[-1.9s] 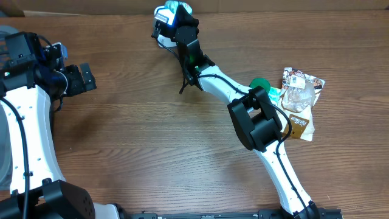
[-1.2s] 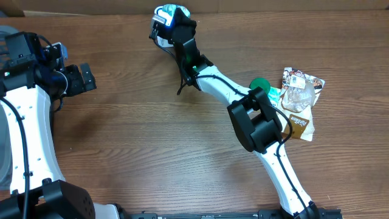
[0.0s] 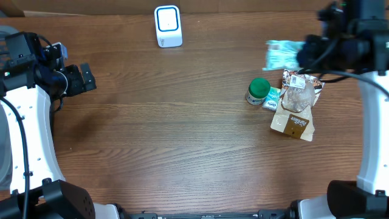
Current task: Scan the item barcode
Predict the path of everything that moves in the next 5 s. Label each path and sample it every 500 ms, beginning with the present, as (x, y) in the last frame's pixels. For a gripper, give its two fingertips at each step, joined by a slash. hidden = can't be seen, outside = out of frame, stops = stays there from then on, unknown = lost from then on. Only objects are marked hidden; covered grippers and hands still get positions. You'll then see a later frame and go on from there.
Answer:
teal wipes packet: (286, 55) (285, 71) (284, 86) (284, 97) stops
robot's right gripper: (302, 58)/(302, 58) (303, 85)/(303, 85) (290, 94)/(300, 99) (288, 80)/(307, 91) (293, 81)/(325, 92) (294, 106)/(327, 117) (295, 77)/(329, 84) (279, 81)/(314, 79) (276, 113)/(308, 108) (270, 124)/(299, 120) (269, 125)/(299, 121)

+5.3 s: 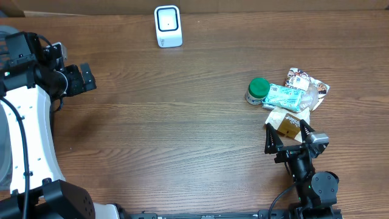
robot's left gripper: (63, 91)/(94, 80) (63, 91)/(94, 80) (72, 81)/(106, 74) (79, 85)/(117, 83) (87, 84)/(125, 86) (96, 116)/(132, 120) (103, 125)/(136, 130) stops

